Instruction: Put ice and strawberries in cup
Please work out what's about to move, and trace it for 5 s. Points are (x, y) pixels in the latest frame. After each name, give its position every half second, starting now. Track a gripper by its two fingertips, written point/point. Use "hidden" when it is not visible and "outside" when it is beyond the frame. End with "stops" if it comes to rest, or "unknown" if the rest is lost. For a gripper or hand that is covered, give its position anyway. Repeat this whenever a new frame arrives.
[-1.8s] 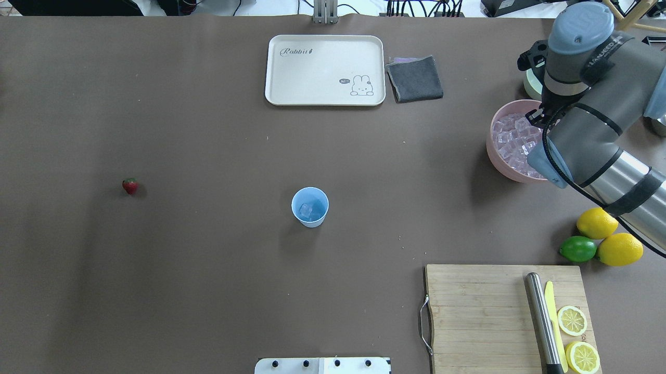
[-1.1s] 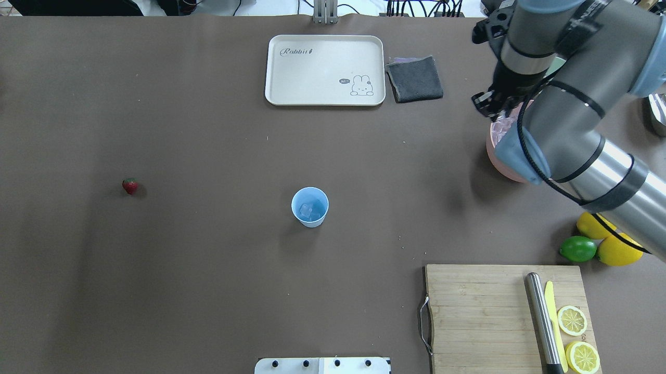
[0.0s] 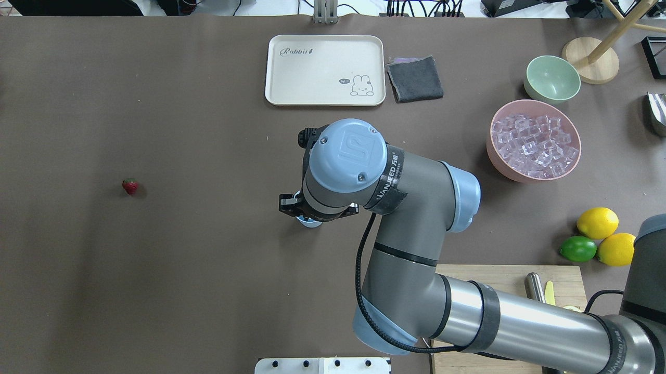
robot's left gripper: outside outside outside outside outside outside/(9, 112) (62, 149)/(98, 151) (97, 169)/(134, 172) (113, 173)/(149, 177) (115, 176)/(147, 180) (117, 178)/(143, 181)
robot's right gripper: (306, 214)/(317, 214) (301, 202)/(312, 202) (296, 201)/(325, 203) (295, 186)/(341, 191) (353, 157)/(399, 160) (405, 140)/(449, 140) (422, 138)/(465, 139) (425, 138)/(465, 139) (427, 131)/(468, 133) stops

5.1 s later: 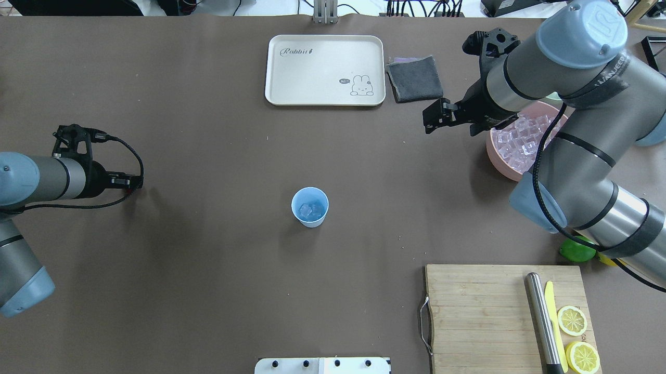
red strawberry: (130, 186) (130, 186) (142, 167) (196, 122) (280, 167) (303, 197) (308, 207) stops
robot's left gripper: (117, 178)/(142, 181) (127, 180)/(138, 182) (116, 139)/(127, 139) (189, 114)/(201, 111) (278, 163)/(292, 159) (299, 191)/(312, 188) (301, 201)/(316, 198) (283, 194)/(324, 187) (230, 145)/(269, 138) (152, 96)/(192, 97) outside/(21, 108)
robot's right gripper: (427, 129)/(468, 131) (428, 128)/(469, 130) (430, 127)/(471, 129) (429, 126)/(470, 128) (428, 124)/(470, 127) (430, 124)/(471, 127) (431, 125)/(472, 128) (432, 125)/(473, 128) (439, 123)/(481, 126) (484, 115)/(525, 116) (611, 114)/(653, 113)

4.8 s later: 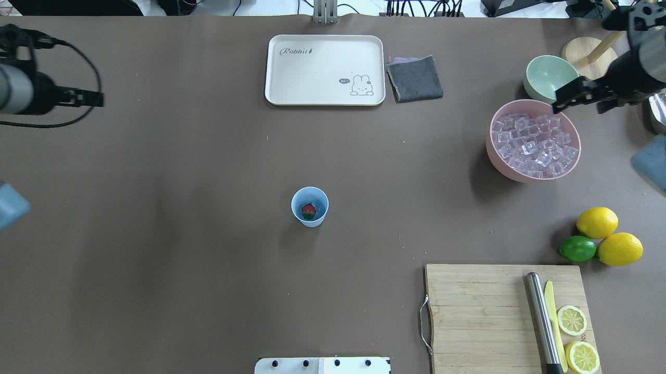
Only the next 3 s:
robot's left gripper: (63, 96)/(105, 101) outside outside outside outside outside outside
robot's right gripper: (554, 110)/(596, 110) outside outside outside outside stops

